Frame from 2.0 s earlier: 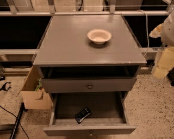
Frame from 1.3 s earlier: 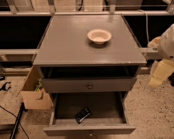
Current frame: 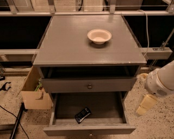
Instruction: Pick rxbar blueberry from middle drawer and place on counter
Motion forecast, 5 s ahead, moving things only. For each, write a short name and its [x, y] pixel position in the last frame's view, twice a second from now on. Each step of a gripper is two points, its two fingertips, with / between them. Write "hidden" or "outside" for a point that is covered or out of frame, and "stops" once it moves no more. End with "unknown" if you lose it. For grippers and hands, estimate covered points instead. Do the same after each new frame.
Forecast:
robot gripper: [137, 115]/[137, 77] [130, 120]/[131, 83] [122, 127]/[123, 90] [122, 126]/[122, 90] [121, 126]/[121, 90] [115, 124]/[116, 91] [110, 122]/[110, 91] [108, 123]/[108, 94] [103, 123]/[103, 95] [100, 125]/[100, 97] [97, 127]/[97, 100]

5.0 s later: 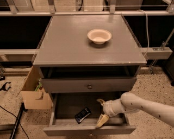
robot gripper: [97, 127]/[97, 100] [95, 126]/[96, 100] [93, 124]/[96, 99] [93, 123]/[96, 99] [92, 123]/[95, 99] [92, 123]/[94, 98] [90, 122]/[92, 98] [88, 120]/[90, 97] [88, 120]/[88, 96] [87, 121]/[88, 96] [87, 121]/[87, 97]

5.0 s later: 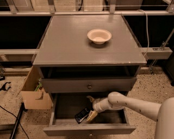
robot gripper: [87, 121]/[87, 97] [86, 122]/[86, 97] [86, 122]/[86, 97] [86, 122]/[86, 97] [87, 123]/[86, 99] [87, 123]/[86, 100] [87, 124]/[86, 101] [85, 123]/[85, 103] [84, 122]/[84, 105] [83, 119]/[84, 110] [84, 119]/[84, 110]

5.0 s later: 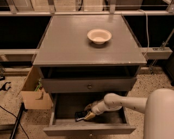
dark blue snack bar: [83, 115] [84, 114] [83, 112] [84, 111] [87, 110] [90, 109] [91, 105] [91, 102] [91, 99] [91, 93] [90, 88]
robot gripper: [84, 119]/[84, 110] [84, 117]/[85, 109] [84, 116]/[85, 107] [85, 115]/[86, 106] [87, 115]/[88, 105] [90, 113]/[91, 103] [92, 110]/[93, 100] [91, 107]/[93, 96] [91, 103]/[93, 93] [91, 98]/[94, 87] [91, 93]/[94, 82]

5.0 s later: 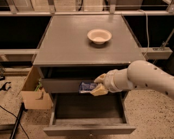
dark blue snack bar: [90, 88] [90, 78] [89, 69] [88, 57] [87, 56] [81, 53] [77, 51] [76, 50] [75, 51] [75, 53] [75, 54]
robot gripper: [91, 93]/[94, 82] [91, 84]/[94, 72] [91, 74]/[94, 63] [89, 62]/[93, 50] [88, 61]/[91, 49] [82, 58]/[85, 47] [78, 55]/[81, 45] [76, 55]/[79, 45] [75, 55]/[78, 46] [75, 56]/[78, 48] [75, 57]/[78, 49]

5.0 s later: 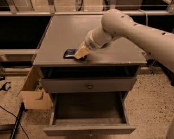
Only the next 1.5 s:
robot gripper: [75, 57]/[78, 49] [75, 58]/[78, 50] [75, 58]/[78, 49] [72, 57]/[78, 44]

